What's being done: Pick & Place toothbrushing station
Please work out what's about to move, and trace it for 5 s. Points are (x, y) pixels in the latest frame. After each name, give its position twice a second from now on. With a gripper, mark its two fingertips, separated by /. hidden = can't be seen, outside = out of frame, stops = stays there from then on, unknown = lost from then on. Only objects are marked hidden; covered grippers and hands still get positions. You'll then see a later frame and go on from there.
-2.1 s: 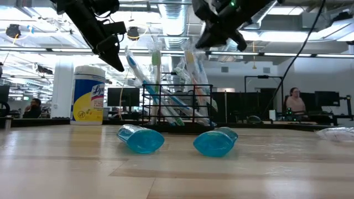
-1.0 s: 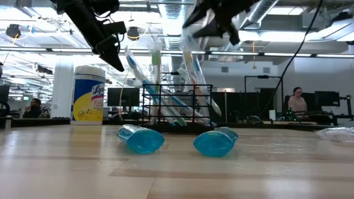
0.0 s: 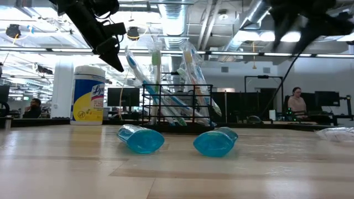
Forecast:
wrapped blue toothbrush: (339, 134) (339, 134) (339, 134) (329, 131) (305, 123) (262, 94) (216, 59) (204, 57) (201, 62) (199, 74) (198, 83)
robot's right gripper: (271, 54)/(285, 61) (318, 99)/(345, 101) (335, 128)/outside (343, 140)/outside (305, 131)/(305, 131) (230, 60)/(230, 60) (206, 45)/(206, 45) (194, 53)/(194, 53) (194, 51)/(194, 51) (190, 64)/(190, 64) (192, 51)/(195, 56)

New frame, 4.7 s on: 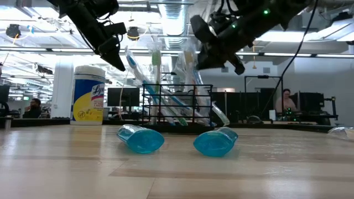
wrapped white toothbrush: (346, 134) (346, 134) (346, 134) (346, 134) (346, 134) (346, 134) (303, 104) (259, 74) (221, 51) (207, 60) (199, 68)
robot's right gripper: (191, 68)/(191, 68) (198, 39)/(205, 48) (261, 38)/(272, 44) (316, 93)/(343, 95) outside outside (348, 144)/(350, 145) (246, 71)/(246, 71) (218, 43)/(218, 43) (213, 43)/(213, 43) (192, 51)/(192, 51)

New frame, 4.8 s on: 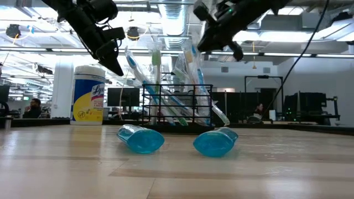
blue mouthwash bottle: (216, 142) (216, 142) (216, 142) (216, 142) (216, 142) (216, 142) (216, 142) (216, 142) (214, 142) (206, 143) (198, 143)
wrapped white toothbrush: (199, 65) (199, 71) (200, 77) (201, 84) (202, 90) stops
robot's left gripper: (121, 75)/(122, 75) (121, 75)/(122, 75) (121, 74)/(122, 75) (121, 74)/(122, 75) (121, 74)/(122, 75) (124, 74)/(125, 73) (111, 81)/(111, 81) (106, 82)/(107, 83) (107, 82)/(107, 83) (106, 83)/(107, 84) (94, 97)/(94, 99)
robot's right gripper: (195, 51)/(195, 51) (191, 51)/(191, 51) (187, 61)/(187, 61) (189, 46)/(191, 49) (191, 35)/(200, 45) outside/(215, 16) outside (193, 43)/(240, 65) (215, 91)/(259, 103) (197, 109)/(235, 120) (186, 135)/(227, 148)

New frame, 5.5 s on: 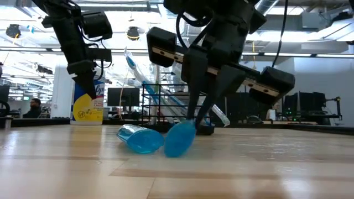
blue mouthwash bottle: (141, 139) (63, 135) (61, 135) (61, 135) (61, 135) (61, 135) (61, 135) (61, 135) (61, 135) (62, 136) (73, 127)
blue mouthwash bottle: (180, 138) (167, 139) stops
robot's left gripper: (95, 97)/(95, 98) (96, 97)/(96, 98) (100, 89)/(99, 89) (92, 61)/(95, 52) (118, 72)/(133, 58) (77, 96)/(97, 85) (69, 118)/(90, 114) (64, 116)/(85, 112) (66, 121)/(96, 111) (53, 140)/(86, 135) (70, 148)/(85, 145)
robot's right gripper: (195, 134)/(197, 135) (182, 116)/(185, 117) (163, 64)/(189, 84) (232, 84)/(244, 92) (235, 82)/(242, 92) (240, 76)/(242, 87) (243, 76)/(243, 86) (243, 76)/(243, 86) (242, 76)/(242, 86) (242, 77)/(242, 86) (239, 78)/(240, 87)

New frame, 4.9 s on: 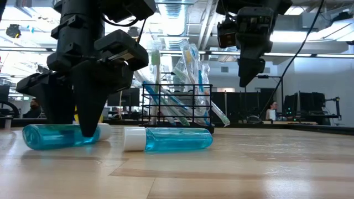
blue mouthwash bottle: (65, 136) (103, 92) (141, 48) (164, 26) (178, 12) (169, 50) (181, 73) (182, 79) (183, 90) stops
robot's left gripper: (63, 149)/(88, 144) (87, 140)/(94, 138) (145, 62)/(150, 58) (167, 31)/(170, 26) (178, 17)/(181, 12) (170, 49)/(173, 46) (181, 73)/(185, 70) (178, 76)/(186, 71) (182, 63)/(199, 48) (155, 10)/outside (133, 10)/outside
robot's right gripper: (240, 78)/(241, 87) (239, 79)/(240, 87) (237, 79)/(238, 87) (234, 78)/(236, 87) (232, 78)/(234, 86) (233, 78)/(236, 87) (234, 80)/(237, 88) (234, 79)/(237, 88) (235, 79)/(237, 87) (251, 71)/(249, 86) (181, 15)/(184, 46)

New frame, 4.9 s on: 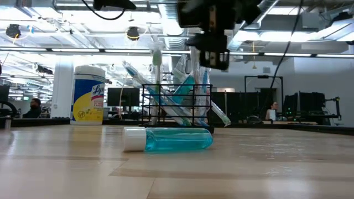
blue mouthwash bottle: (168, 139) (168, 139) (168, 139) (158, 142) (156, 141) (150, 140) (145, 139) (145, 139) (145, 139) (146, 139) (121, 147)
robot's left gripper: (137, 9)/outside (120, 22)/(125, 10) (115, 41)/(121, 30) (113, 46)/(120, 36) (107, 51)/(112, 38) (94, 48)/(97, 30) (95, 46)/(98, 26) (97, 46)/(99, 27) (93, 57)/(95, 40) stops
robot's right gripper: (188, 16)/(190, 43) (157, 46)/(159, 75) (179, 95)/(175, 114) (185, 115)/(180, 134) (175, 135)/(173, 153) (153, 130)/(155, 142) (136, 61)/(140, 86) (132, 54)/(137, 88) (151, 101)/(157, 124) (148, 128)/(156, 150) (150, 139)/(152, 142)

